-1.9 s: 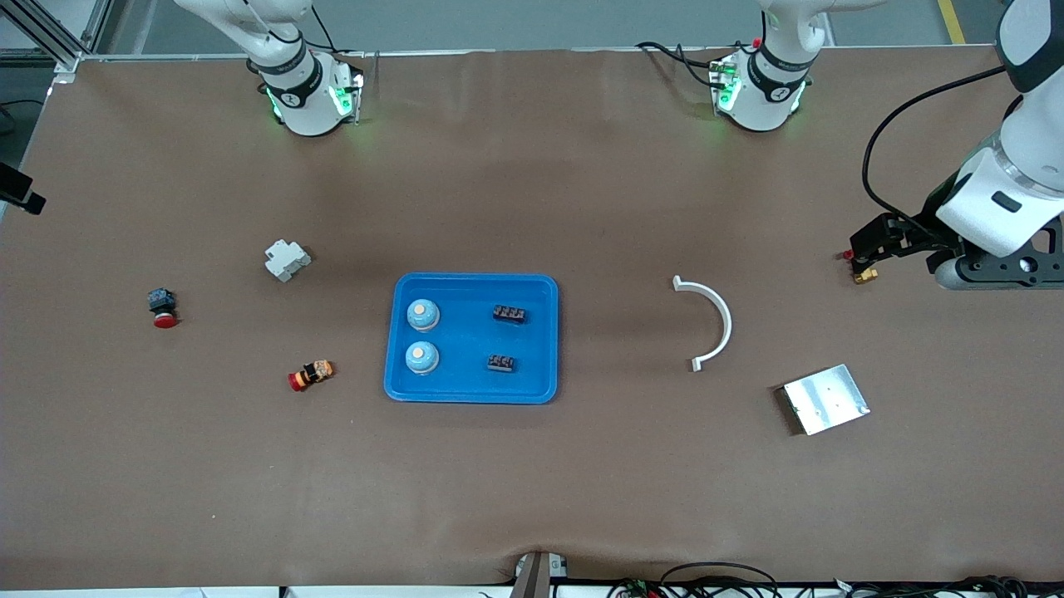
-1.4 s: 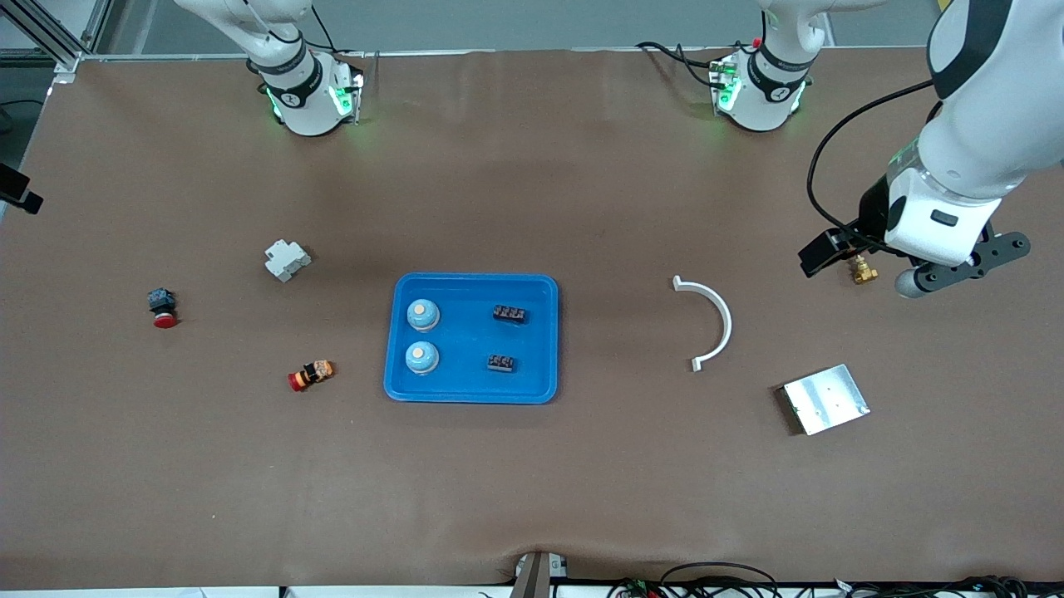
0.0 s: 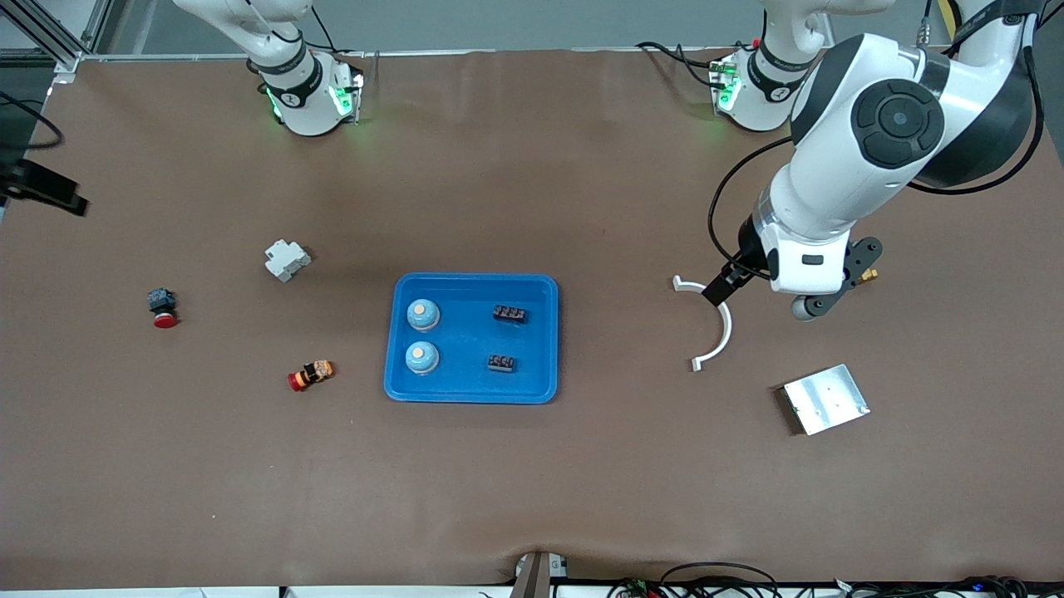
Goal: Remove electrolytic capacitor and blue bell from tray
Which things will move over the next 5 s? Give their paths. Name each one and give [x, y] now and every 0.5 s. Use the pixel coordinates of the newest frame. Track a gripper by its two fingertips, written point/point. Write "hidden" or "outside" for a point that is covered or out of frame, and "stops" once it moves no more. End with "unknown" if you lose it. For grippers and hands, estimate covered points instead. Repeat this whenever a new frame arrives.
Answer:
blue bell: [422, 314] [422, 314] [422, 314] [422, 314] [422, 314] [422, 314] [422, 314] [422, 314] [422, 314] [424, 318] [387, 325]
robot's left gripper: [712, 296]/[752, 257] [698, 301]/[731, 257] [657, 314]/[683, 266] [625, 332]/[642, 282] [602, 352]/[609, 301] [585, 368]/[585, 318] [570, 377]/[566, 331] [548, 367]/[546, 323] [524, 356]/[524, 314] [511, 346]/[513, 306] [510, 340]/[513, 301]
robot's right gripper: [16, 203]/[90, 211] [166, 281]/[226, 276] [297, 296]/[352, 293] [378, 291]/[427, 296] [401, 297]/[446, 303] [400, 300]/[443, 306] [403, 303]/[445, 309] [407, 308]/[448, 315] [408, 308]/[449, 315] [415, 309]/[442, 314] [398, 313]/[427, 318]

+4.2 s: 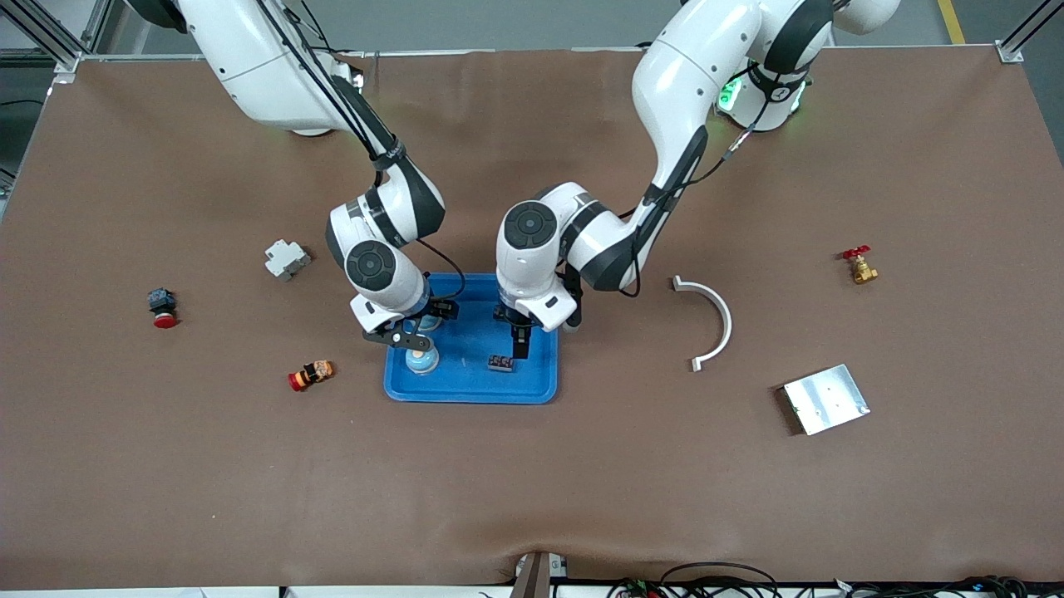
blue bell: [422, 314] [425, 321] [355, 329] [281, 329] [204, 327] [207, 328] [211, 329] hidden [211, 329] stops
robot's left gripper: [518, 351]/[519, 310] [509, 342]/[512, 303] [509, 337]/[512, 300] [505, 326]/[506, 312] [508, 322]/[512, 309] [515, 309]/[527, 300] [564, 309]/[579, 306] [616, 309]/[631, 309] [660, 305]/[675, 308] [673, 308]/[687, 310] [685, 311]/[698, 313]
robot's right gripper: [411, 308]/[446, 314] [413, 311]/[441, 316] [354, 318]/[384, 321] [210, 337]/[242, 332] [180, 327]/[210, 319] [185, 324]/[220, 315] [174, 339]/[219, 325] [289, 346]/[337, 346] [387, 347]/[428, 363] [409, 348]/[449, 363] [409, 348]/[448, 363]

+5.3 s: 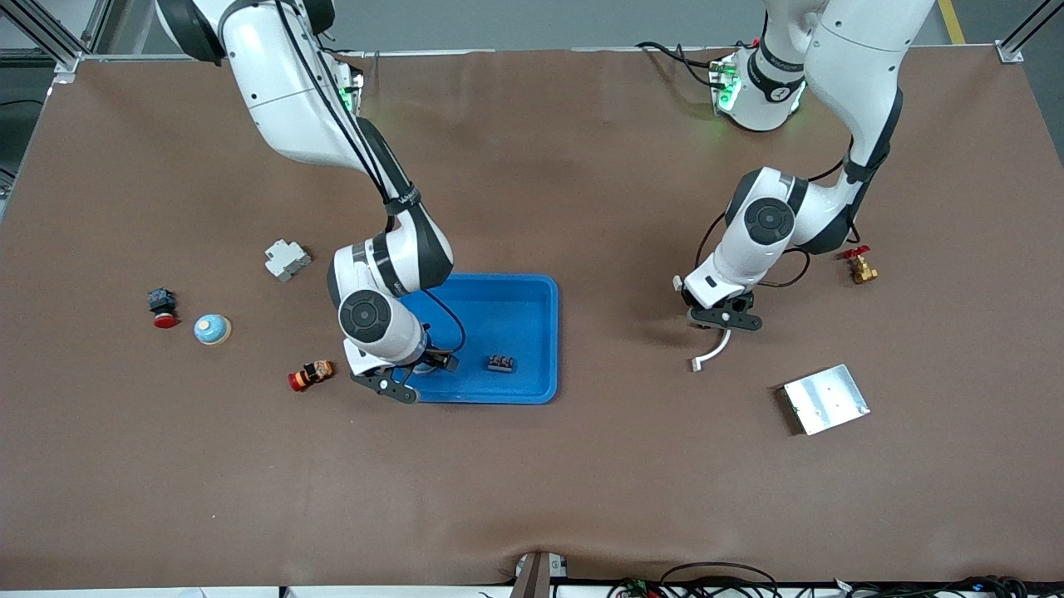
blue bell: [422, 357] [378, 366] [335, 374] [277, 383] [243, 389] stops
robot's left gripper: [698, 312]/[711, 314] [697, 312]/[711, 314] [686, 324]/[700, 326] [672, 327]/[704, 329] [659, 334]/[704, 328] [617, 354]/[650, 325] [582, 379]/[601, 340] [569, 401]/[572, 356] [545, 396]/[543, 352] [520, 383]/[520, 342] [506, 379]/[508, 340]
robot's right gripper: [407, 348]/[446, 364] [411, 356]/[437, 367] [374, 368]/[404, 375] [245, 383]/[276, 381] [222, 392]/[253, 388] [226, 391]/[263, 385] [194, 393]/[243, 386] [120, 351]/[175, 344] [20, 253]/[87, 250] [32, 240]/[103, 244] outside/[63, 257]

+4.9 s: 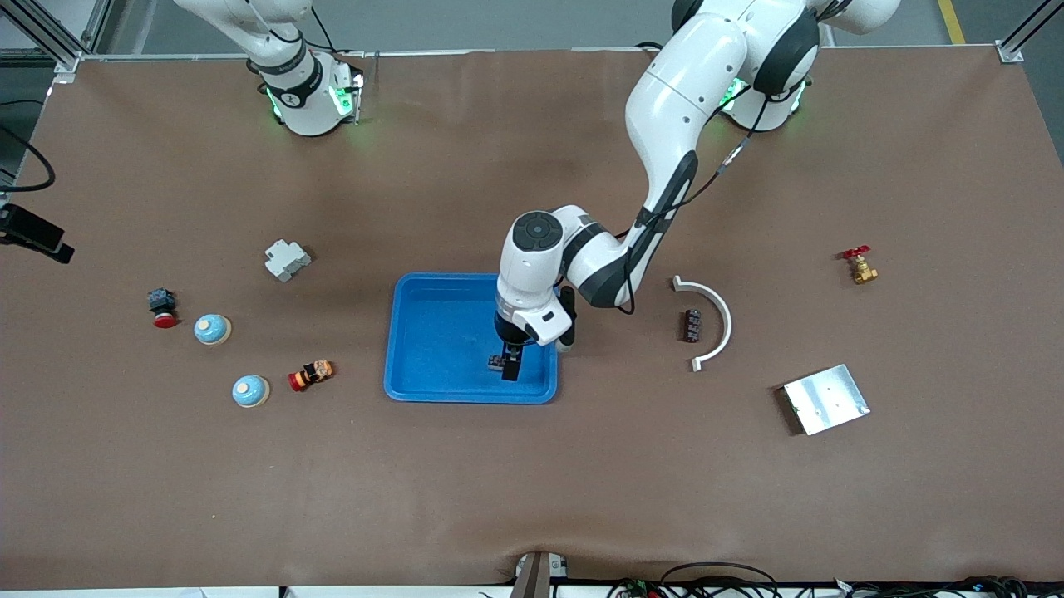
black electrolytic capacitor: [500, 362] [500, 362] [500, 362] [500, 362] [500, 362] [502, 361] [512, 359] hidden hidden [730, 322] [733, 326]
robot's left gripper: [507, 378]/[509, 339] [503, 381]/[506, 344] [503, 383]/[507, 347] [502, 384]/[508, 350] [500, 376]/[504, 363] [497, 371]/[504, 358] [533, 365]/[546, 354] [597, 347]/[613, 342] [682, 324]/[699, 323] [729, 329]/[746, 330] [751, 333]/[767, 335]

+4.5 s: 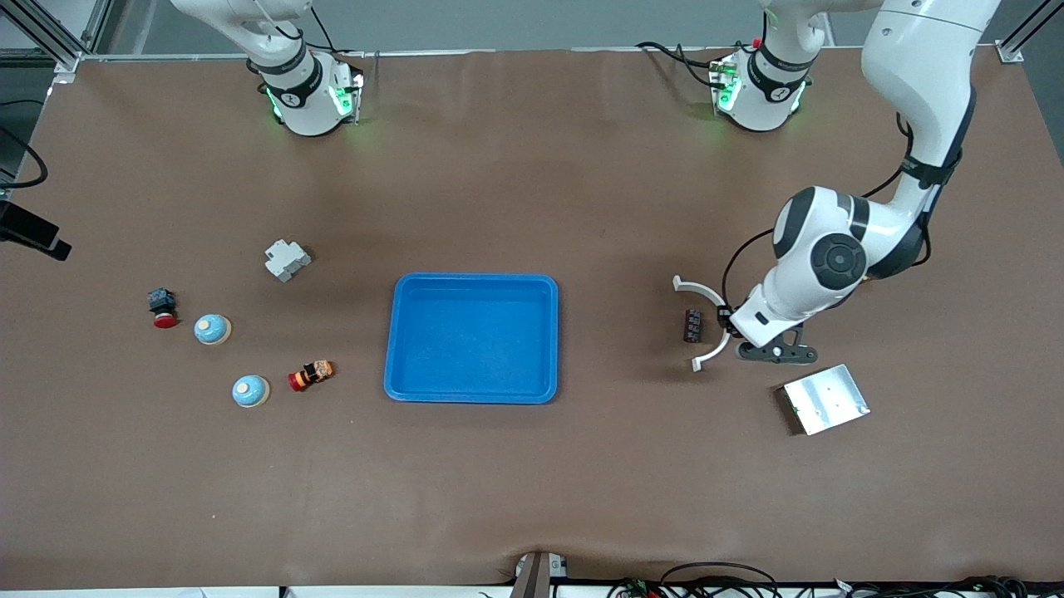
black electrolytic capacitor: [730, 322] [733, 326] [737, 329] [741, 333] [749, 335] stops
robot's left gripper: [730, 329]/[746, 330] [751, 333]/[767, 335] [738, 338]/[754, 340] [739, 339]/[755, 341] [739, 348]/[782, 353] [755, 365]/[801, 365] [770, 367]/[818, 362] [827, 340]/[884, 336] [887, 289]/[956, 287] [909, 245]/[983, 243] [908, 239]/[983, 241]

